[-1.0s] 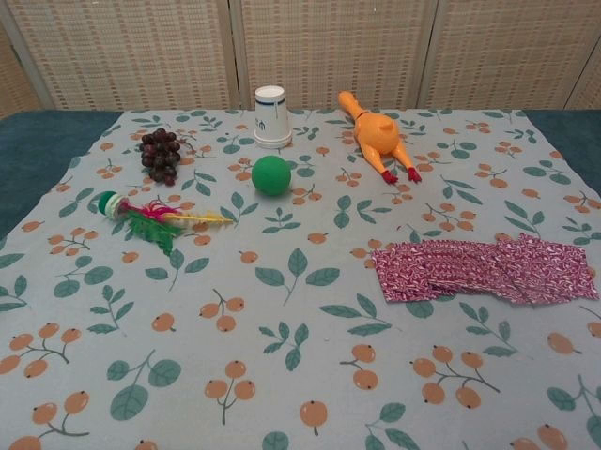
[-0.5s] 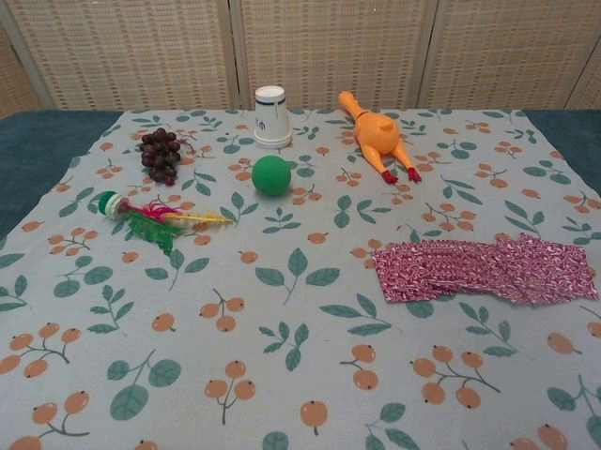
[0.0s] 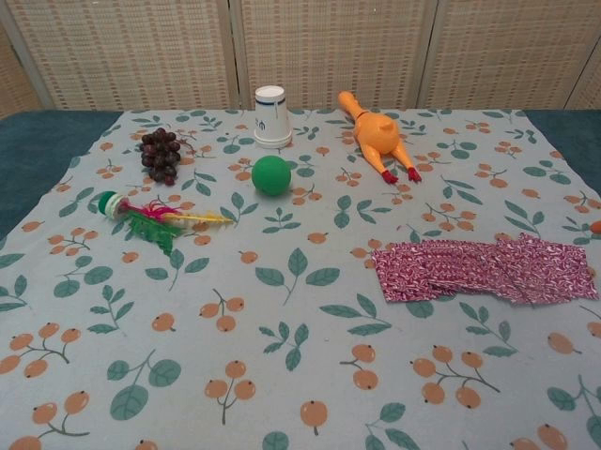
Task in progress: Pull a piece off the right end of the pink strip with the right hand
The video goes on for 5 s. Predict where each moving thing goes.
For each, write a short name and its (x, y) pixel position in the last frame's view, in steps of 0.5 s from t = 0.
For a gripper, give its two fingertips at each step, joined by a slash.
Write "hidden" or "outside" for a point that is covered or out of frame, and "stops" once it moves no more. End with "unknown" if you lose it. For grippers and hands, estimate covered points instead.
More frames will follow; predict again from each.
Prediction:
pink patterned playing card: (569, 272) (569, 272) (569, 272) (588, 277) (599, 287) hidden hidden hidden hidden hidden hidden
pink patterned playing card: (549, 274) (549, 274) (549, 274) (549, 274) (549, 274) (549, 274) (549, 274) (549, 274) (551, 269) (568, 256) (589, 247)
right gripper: (591, 226)/(592, 230) (563, 252)/(565, 256) (563, 262)/(565, 265) (582, 272)/(584, 275) outside outside outside (561, 259)/(562, 262) (553, 260)/(555, 264) (558, 255)/(560, 259) outside

